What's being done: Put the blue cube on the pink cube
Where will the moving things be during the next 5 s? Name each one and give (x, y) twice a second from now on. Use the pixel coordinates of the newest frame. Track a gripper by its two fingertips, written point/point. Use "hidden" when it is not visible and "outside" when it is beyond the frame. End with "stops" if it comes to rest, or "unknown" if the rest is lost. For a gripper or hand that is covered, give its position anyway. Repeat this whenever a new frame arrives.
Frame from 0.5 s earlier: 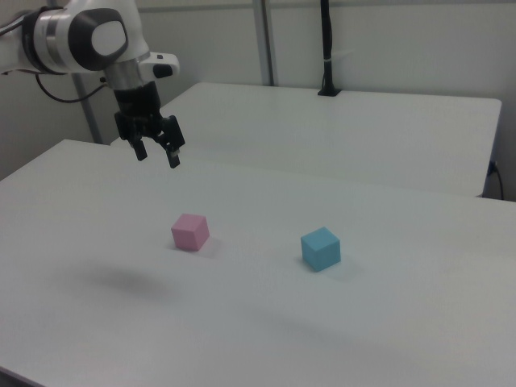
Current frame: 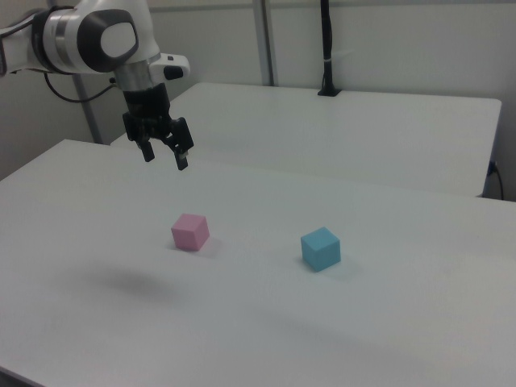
blue cube: (321, 249) (321, 249) (321, 249) (321, 249) (321, 249) (322, 249) (321, 249) (321, 248) (321, 249) (298, 243) (242, 225)
gripper: (184, 168)/(154, 161) (189, 167)/(159, 160) (249, 196)/(221, 185) (309, 235)/(284, 217) (321, 248)/(298, 229) (325, 250)/(301, 230) (328, 251)/(305, 231) (321, 246)/(299, 226) (330, 257)/(309, 237) (319, 241)/(305, 230) (230, 206)/(214, 200)

